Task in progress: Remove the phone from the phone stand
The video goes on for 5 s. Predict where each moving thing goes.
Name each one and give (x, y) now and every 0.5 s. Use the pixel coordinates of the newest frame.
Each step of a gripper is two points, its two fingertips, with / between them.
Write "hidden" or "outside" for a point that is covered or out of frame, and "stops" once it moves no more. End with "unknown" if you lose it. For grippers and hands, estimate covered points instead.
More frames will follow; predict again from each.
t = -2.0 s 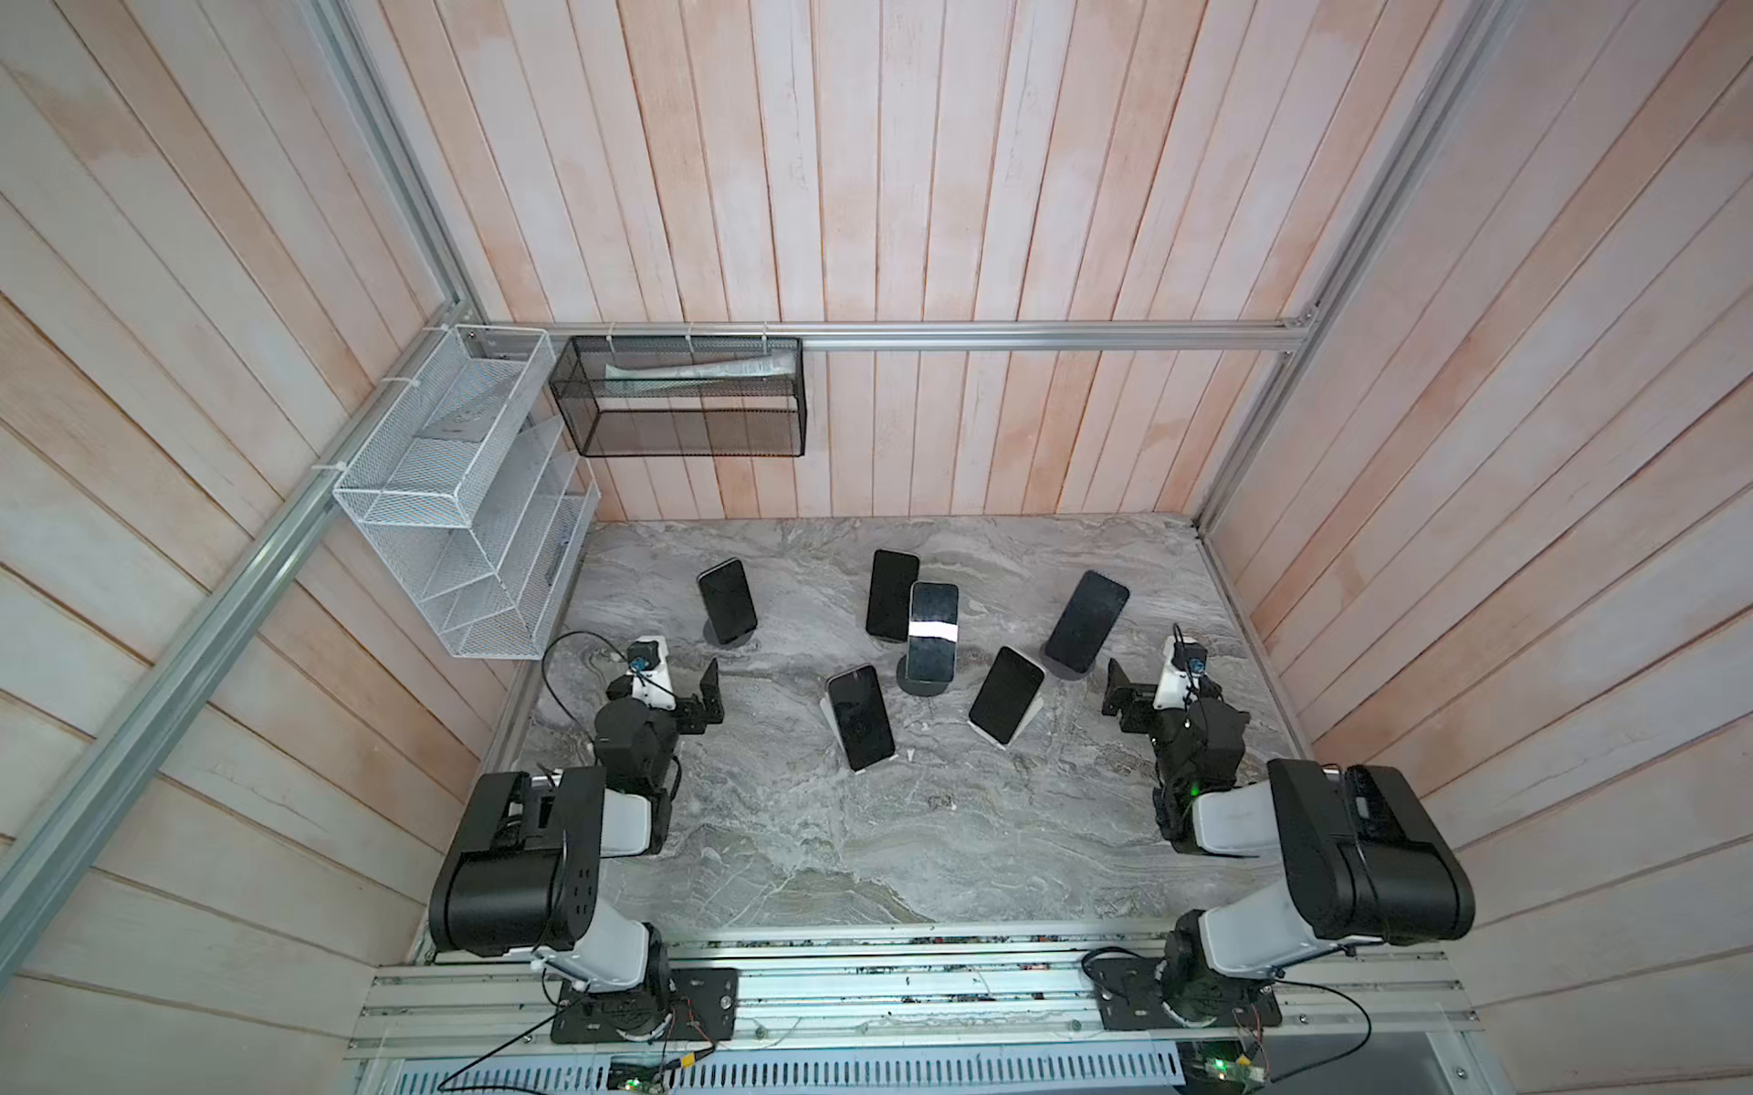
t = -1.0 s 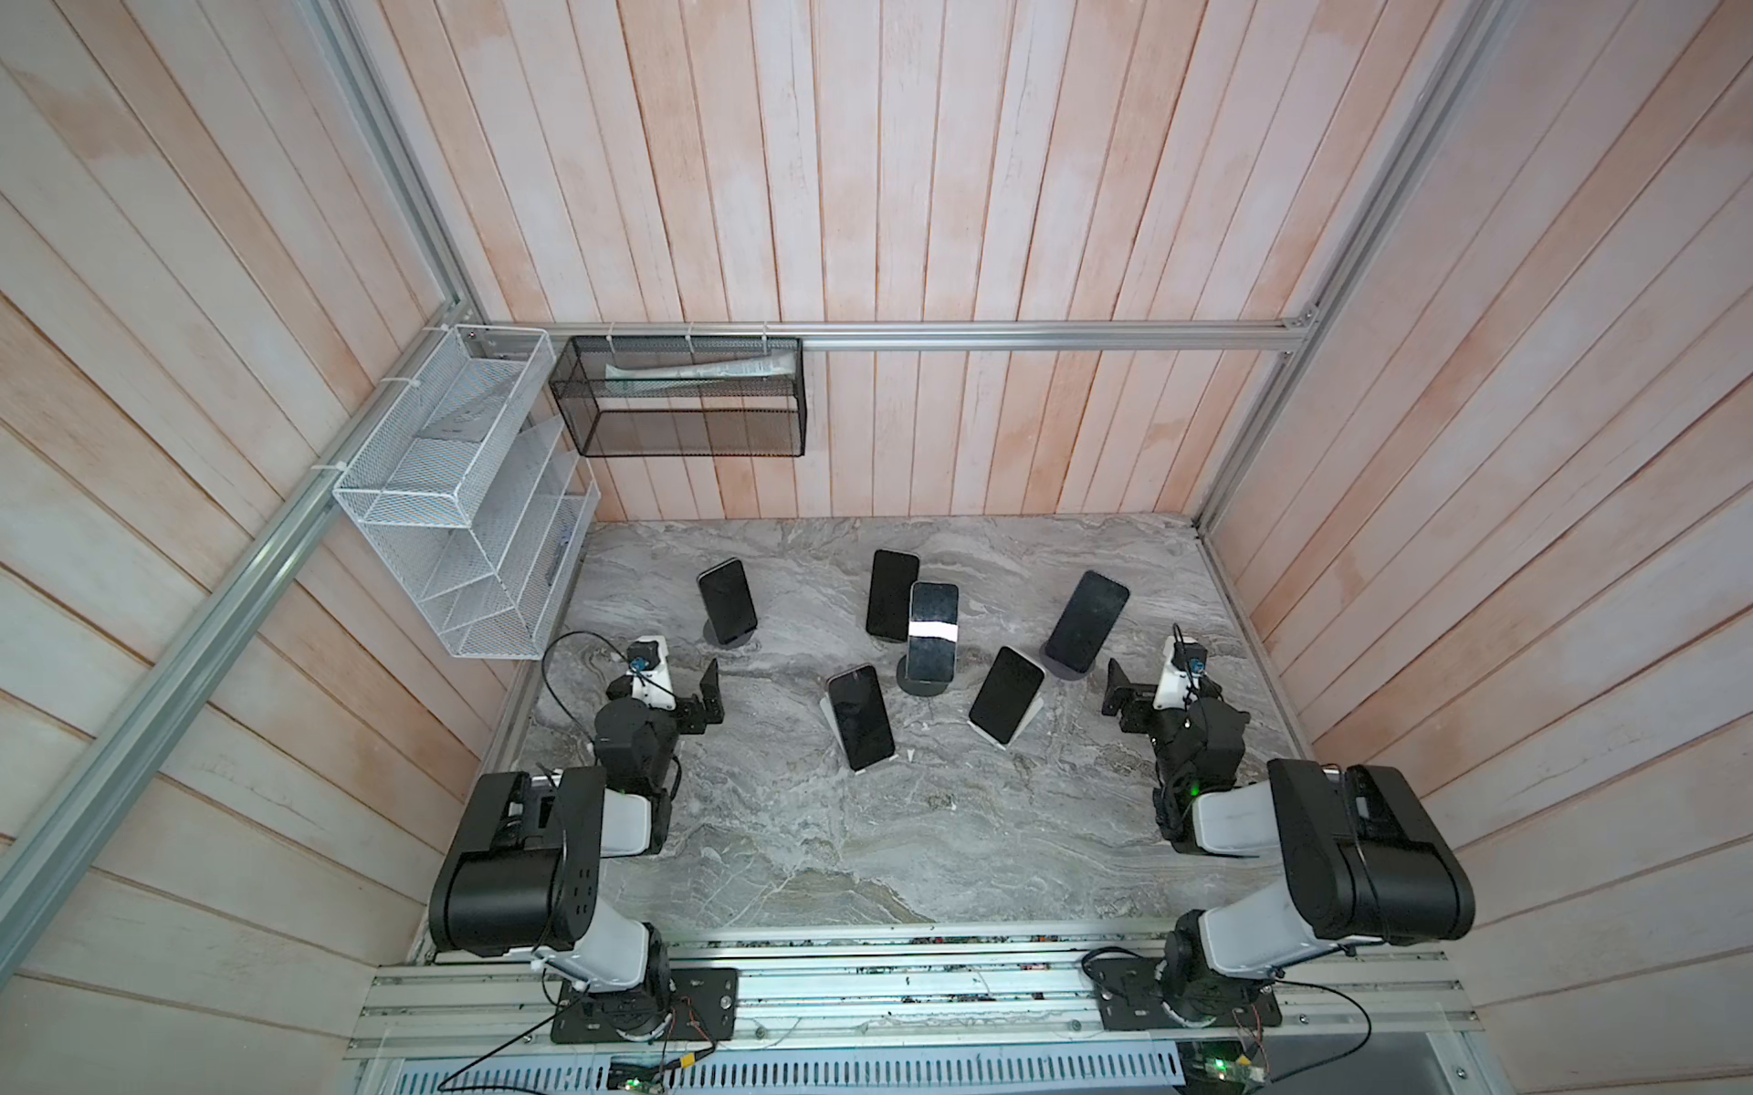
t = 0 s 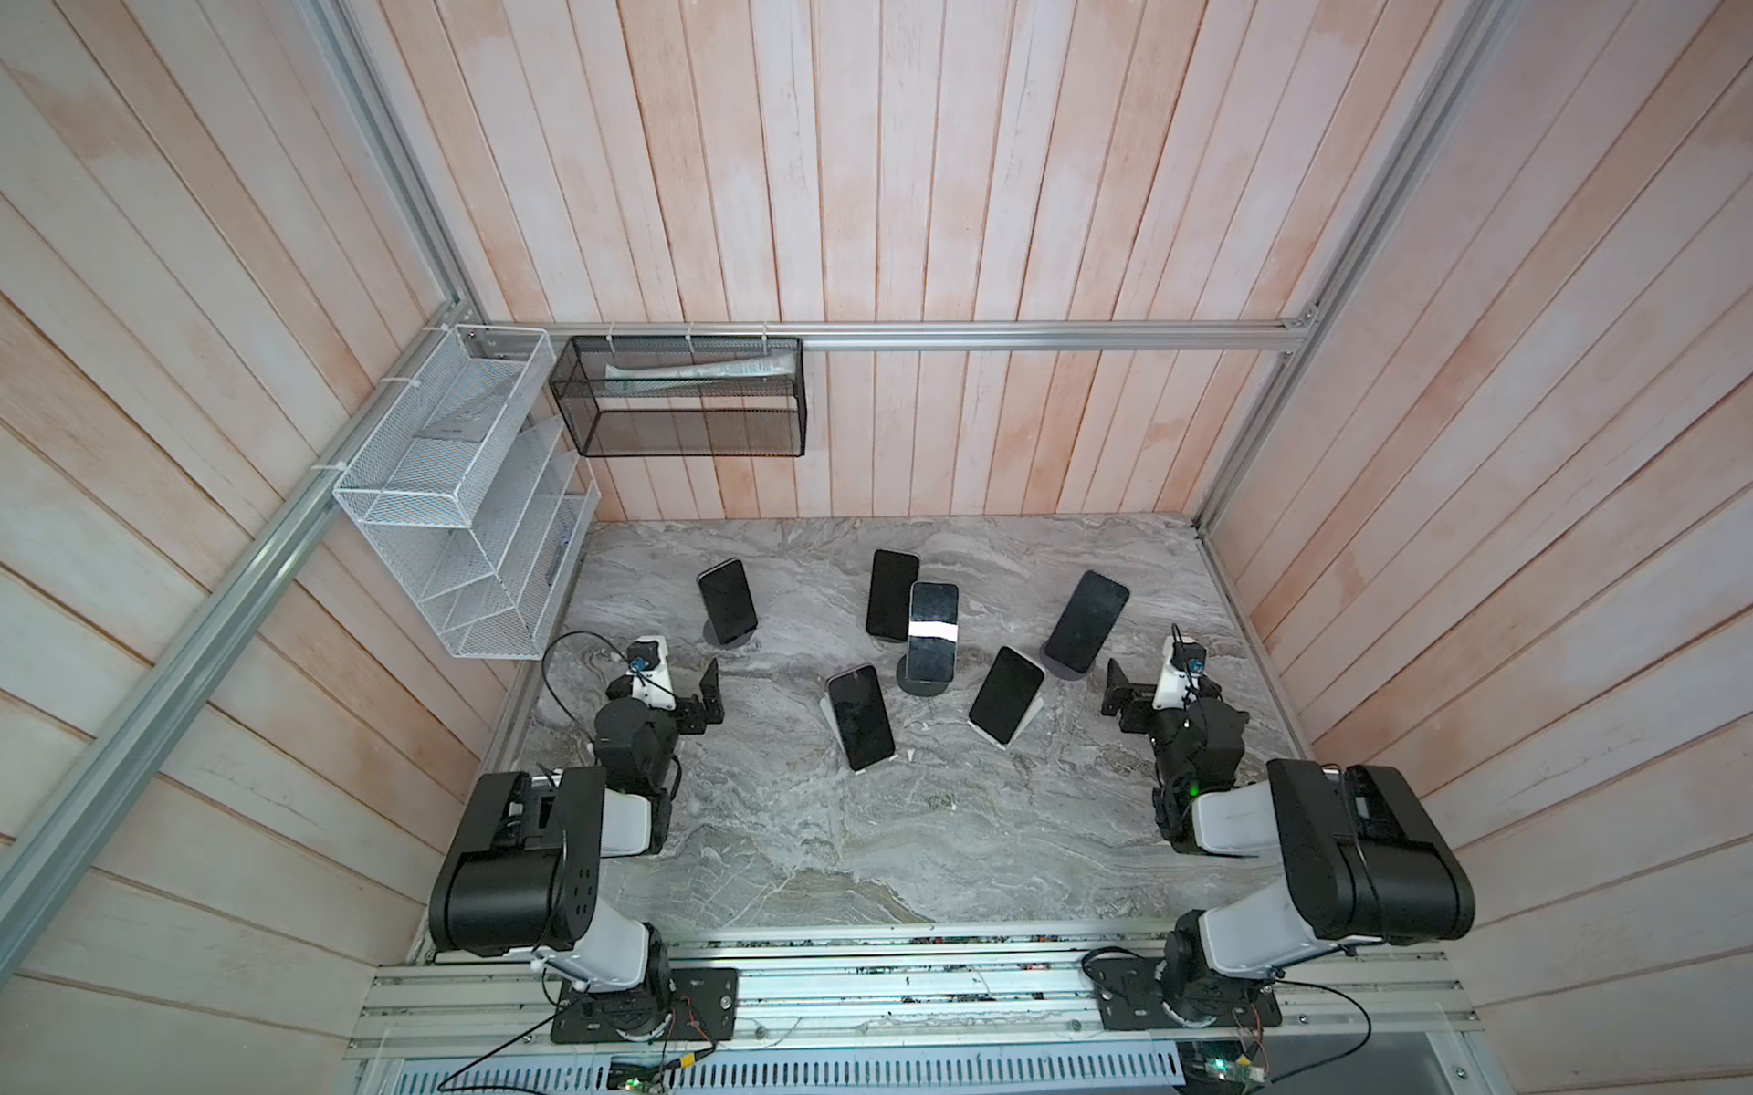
left gripper: (712, 660)/(663, 660) (715, 657)/(663, 657) (709, 646)/(657, 647) (674, 572)/(623, 579) (692, 550)/(663, 562) (811, 504)/(767, 504) (817, 520)/(777, 520) (822, 537)/(784, 535) (803, 538)/(765, 538) (779, 532)/(739, 534) (803, 539)/(756, 537)
right gripper: (1112, 660)/(1161, 660) (1109, 660)/(1159, 660) (1113, 650)/(1162, 651) (1140, 586)/(1182, 590) (1129, 575)/(1156, 567) (1011, 600)/(1035, 589) (1001, 594)/(1028, 589) (978, 594)/(1005, 588) (904, 593)/(930, 585) (865, 604)/(895, 593) (835, 643)/(871, 630)

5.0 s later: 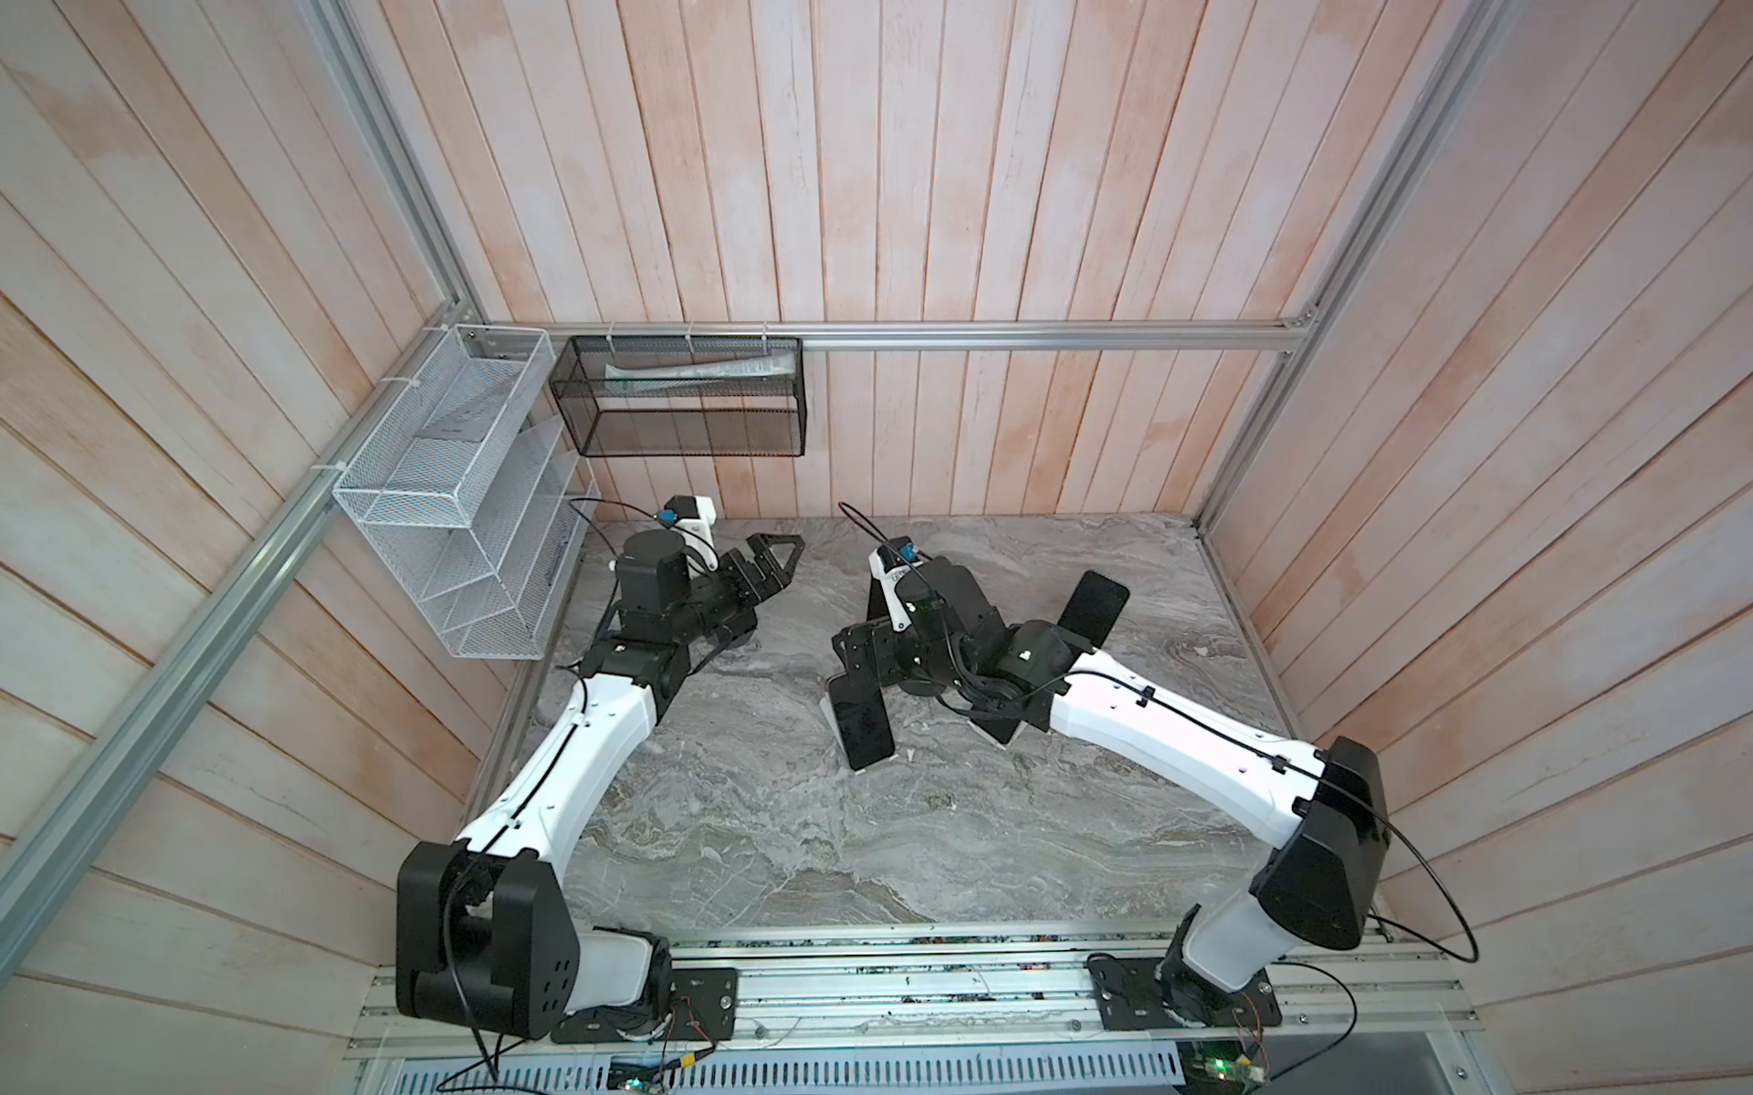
left gripper: (803, 539)/(756, 537) (814, 553)/(767, 542) (808, 550)/(756, 539) (805, 547)/(753, 537) (795, 543)/(743, 533) (783, 534)/(726, 528) (780, 534)/(722, 528) (772, 534)/(718, 528) (775, 535)/(720, 529) (781, 537)/(726, 530) (790, 541)/(735, 532)
right gripper: (835, 643)/(871, 630) (824, 662)/(871, 652) (816, 676)/(871, 665) (819, 687)/(876, 676) (821, 687)/(879, 676) (819, 687)/(879, 676) (819, 687)/(879, 676) (822, 691)/(879, 678) (826, 695)/(878, 682) (830, 688)/(882, 676) (838, 684)/(891, 673)

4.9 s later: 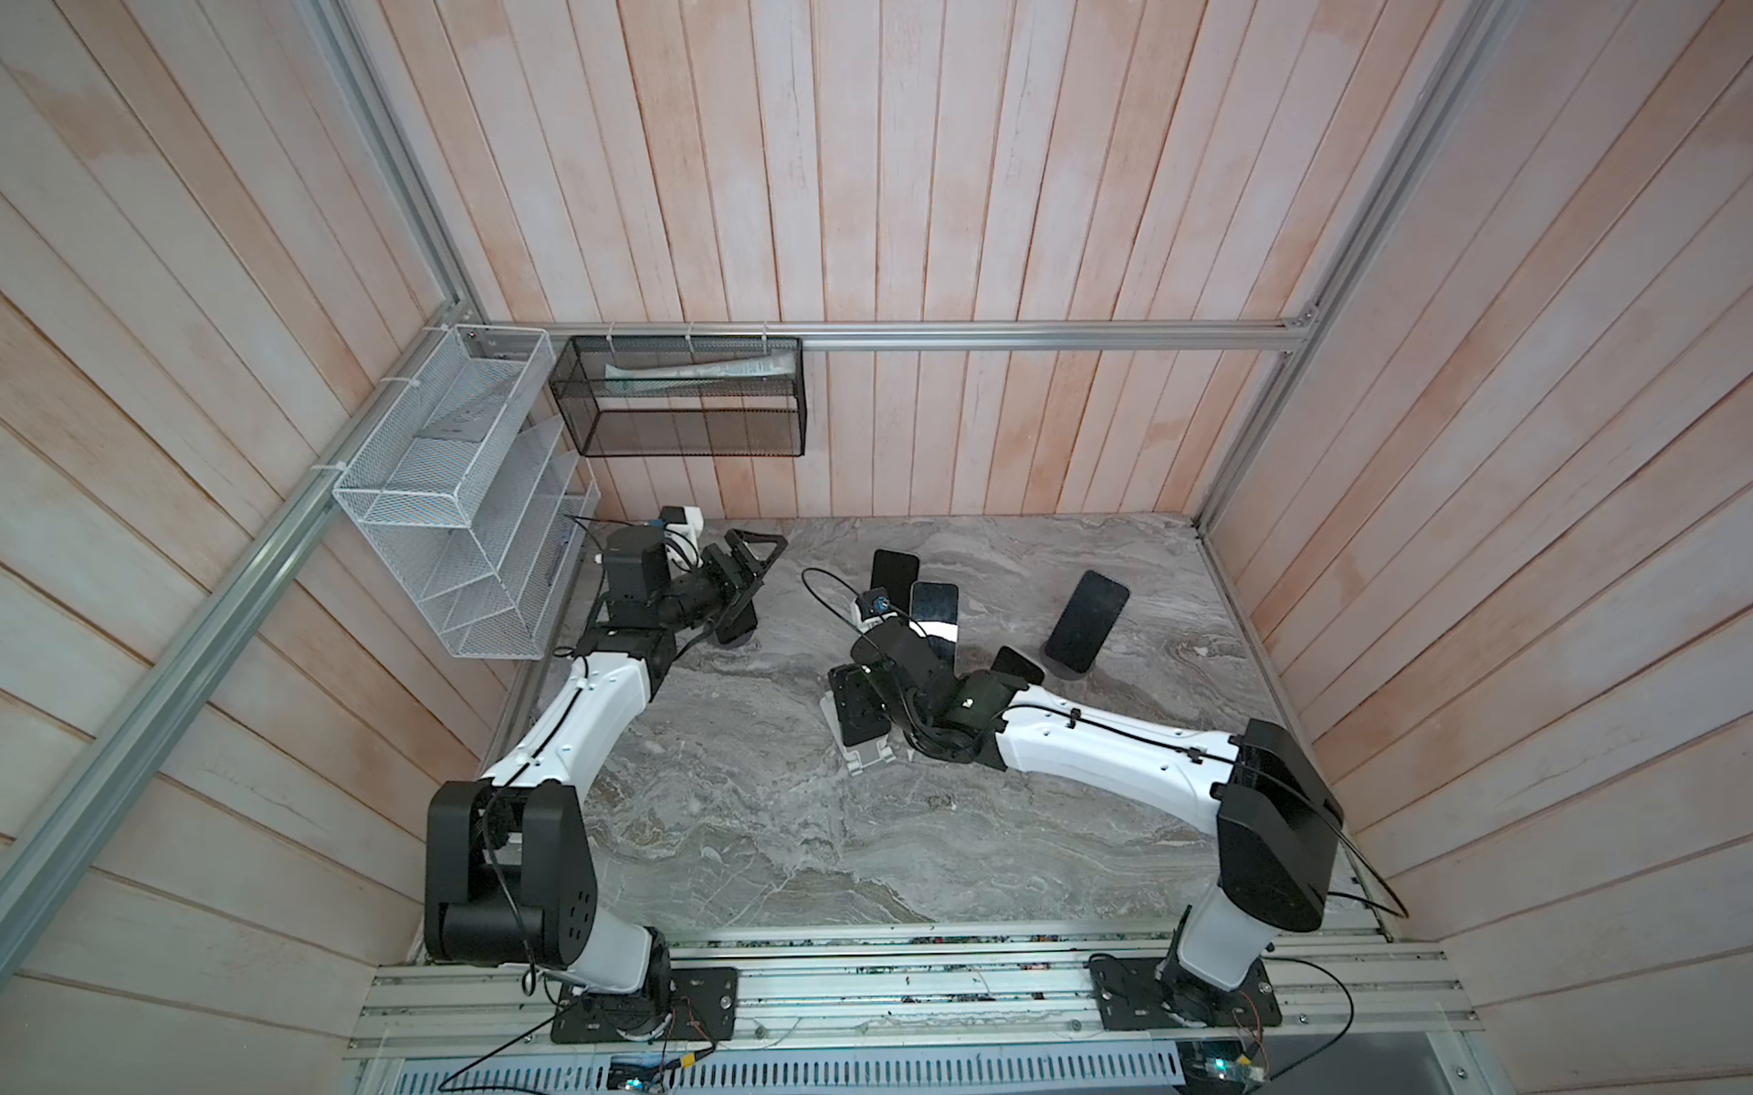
black smartphone: (860, 698) (887, 708) (917, 724) (946, 757) (953, 788) (950, 808) (950, 822) (947, 826) (945, 824) stops
left gripper: (786, 539)/(731, 531) (805, 548)/(752, 538) (830, 558)/(777, 546) (852, 568)/(797, 554) (852, 569)/(797, 556) (850, 569)/(797, 556) (849, 569)/(797, 556) (838, 565)/(787, 551) stops
right gripper: (833, 682)/(885, 671) (862, 692)/(914, 684) (892, 707)/(944, 704) (922, 736)/(974, 736) (926, 759)/(980, 759) (921, 769)/(978, 769) (918, 776)/(976, 776) stops

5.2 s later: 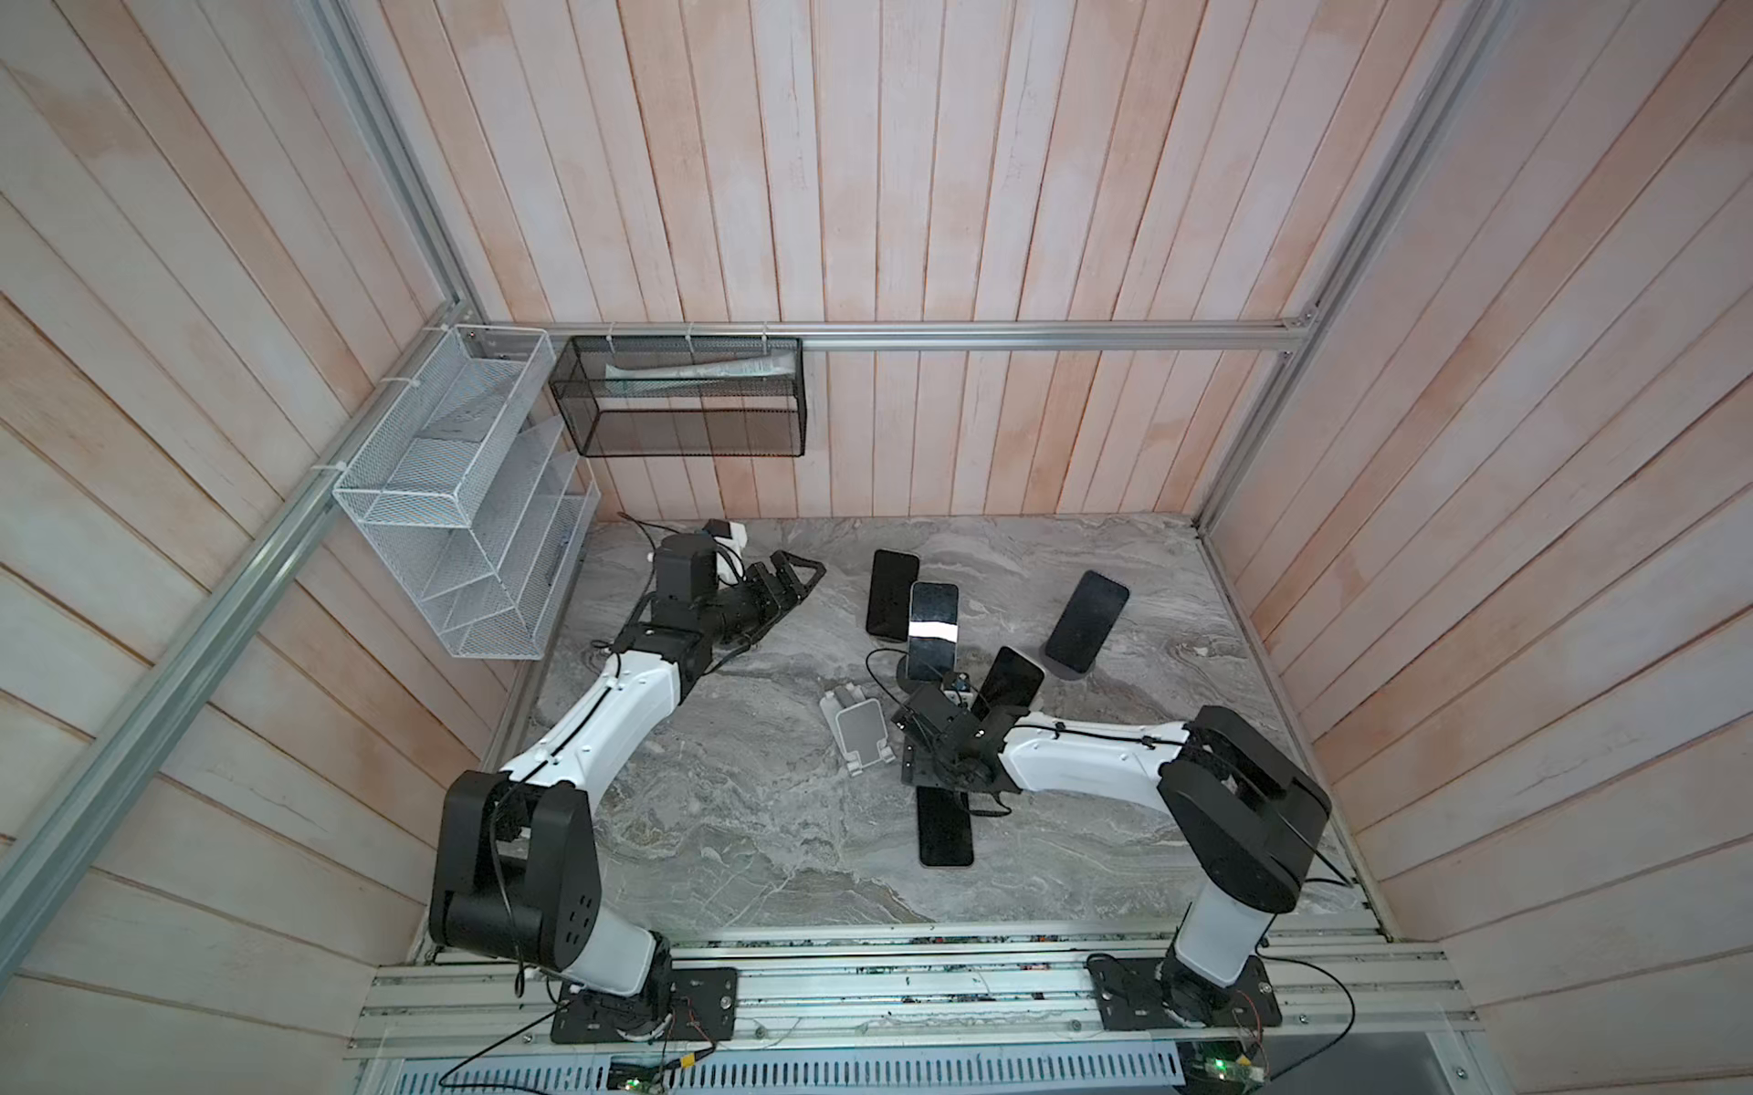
white phone stand: (857, 728) (857, 728) (857, 728) (857, 728) hidden hidden hidden hidden (816, 654) (814, 637) (812, 619)
left gripper: (824, 567)/(778, 553) (811, 556)/(764, 545) (817, 571)/(781, 560) (904, 660)/(876, 648) (955, 716)/(922, 697) (941, 724)/(905, 707) (909, 730)/(871, 722) (889, 726)/(861, 720) (839, 649)/(814, 646) (835, 626)/(809, 624) (835, 608)/(806, 605)
right gripper: (904, 769)/(975, 769) (879, 736)/(950, 734) (926, 712)/(979, 720) (1016, 683)/(1027, 722) (1031, 690)/(1042, 737) (1036, 691)/(1045, 742) (1025, 695)/(1036, 744) (1027, 700)/(1038, 752) (1020, 703)/(1033, 755) (1023, 694)/(1036, 746) (1028, 684)/(1039, 736)

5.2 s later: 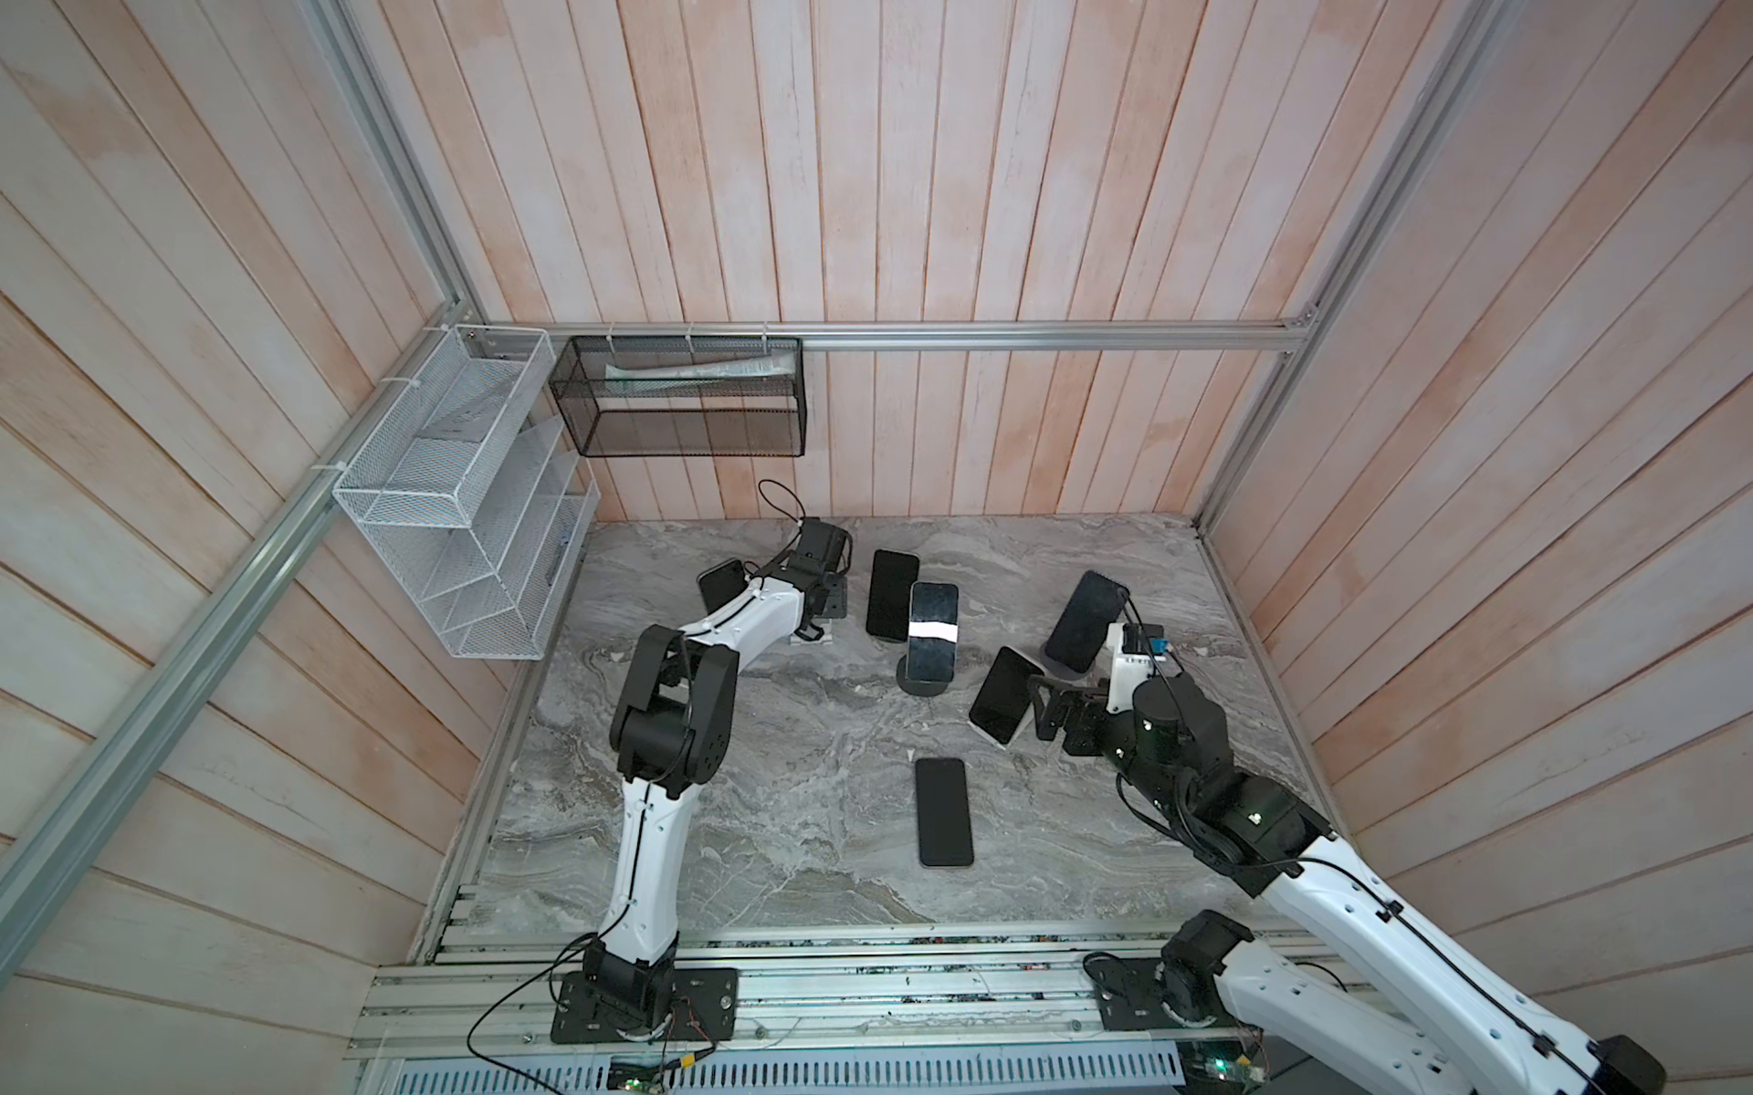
left gripper: (835, 600)/(805, 597) (846, 576)/(805, 571) (806, 577)/(763, 570) (781, 581)/(736, 572) (784, 587)/(736, 575) (777, 596)/(726, 584) (756, 597)/(701, 591) (758, 600)/(703, 596) stops

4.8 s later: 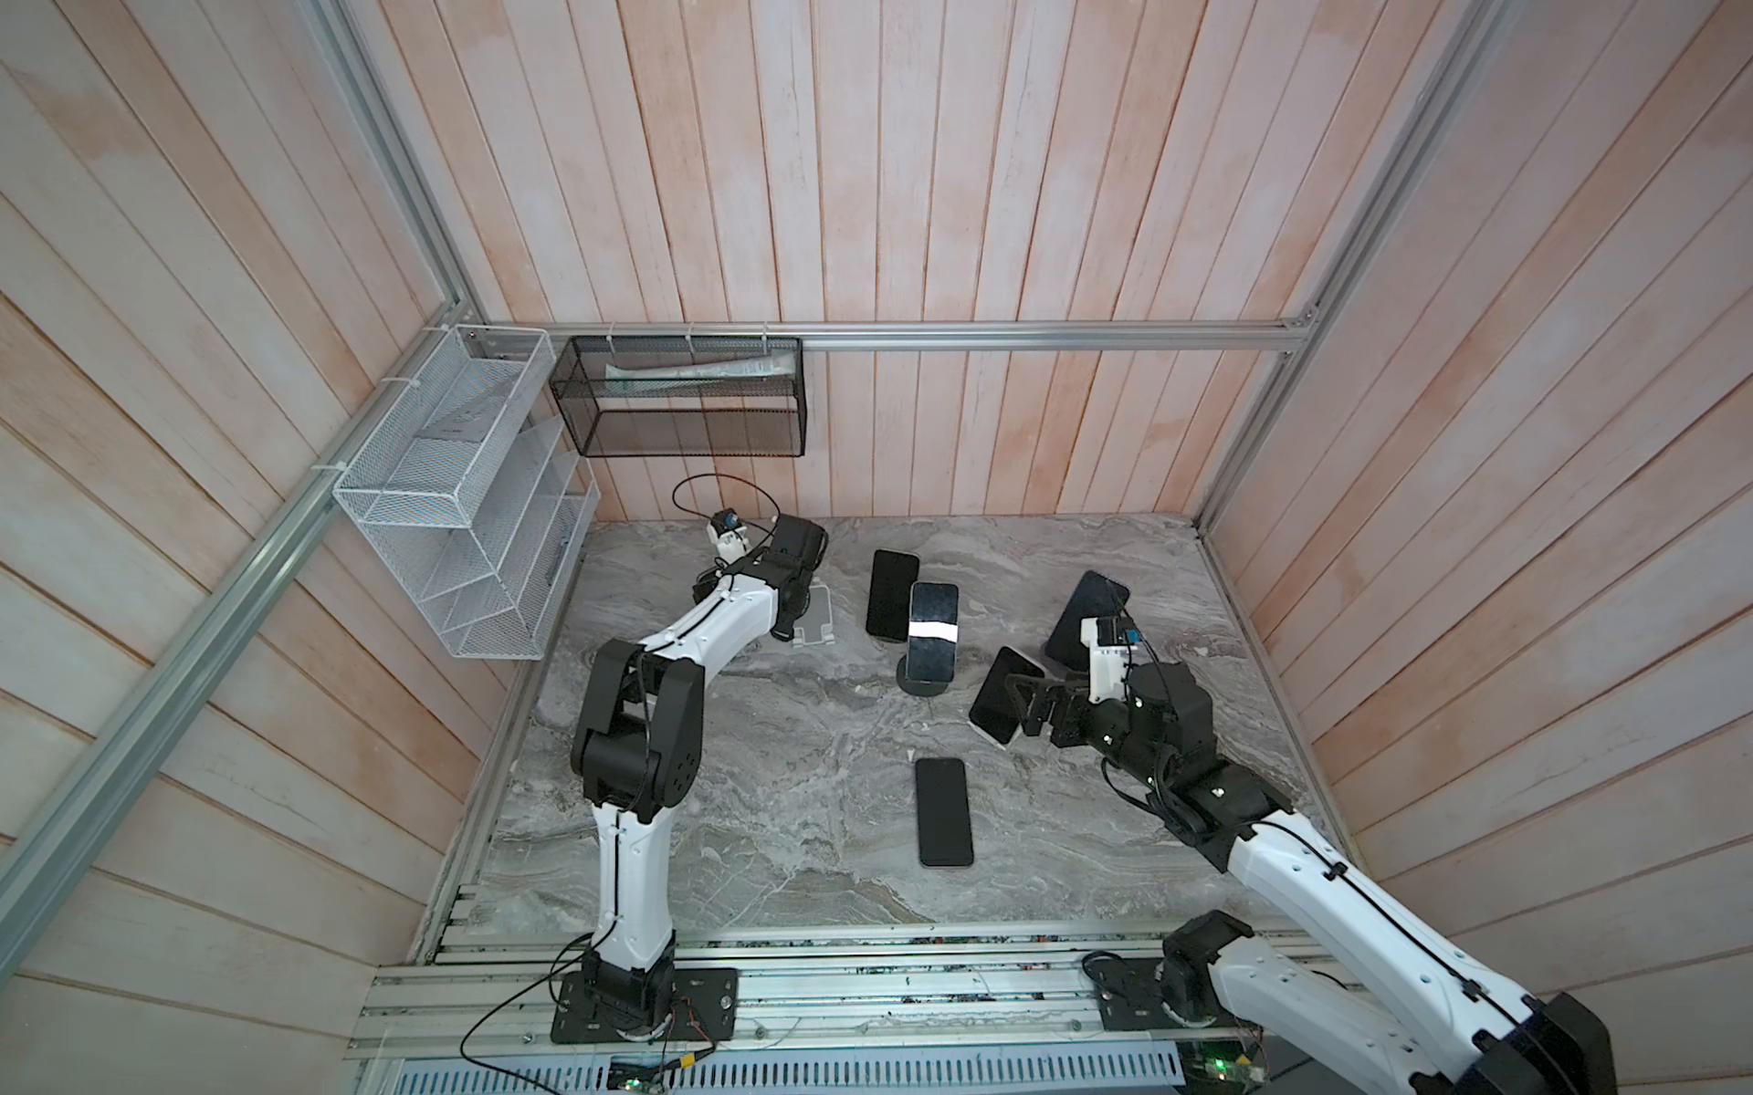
black smartphone: (726, 605) (726, 605) (726, 605) (726, 605) (720, 610) (728, 638) (748, 674) (773, 710) (801, 753) (827, 788) (846, 805)
left gripper: (753, 602)/(701, 605) (752, 602)/(701, 606) (750, 602)/(701, 608) (750, 602)/(701, 608) (745, 608)/(696, 613) (754, 635)/(703, 639) (775, 672)/(723, 673) (800, 710)/(748, 708) (830, 752)/(776, 747) (856, 785)/(802, 779) (874, 802)/(819, 797)

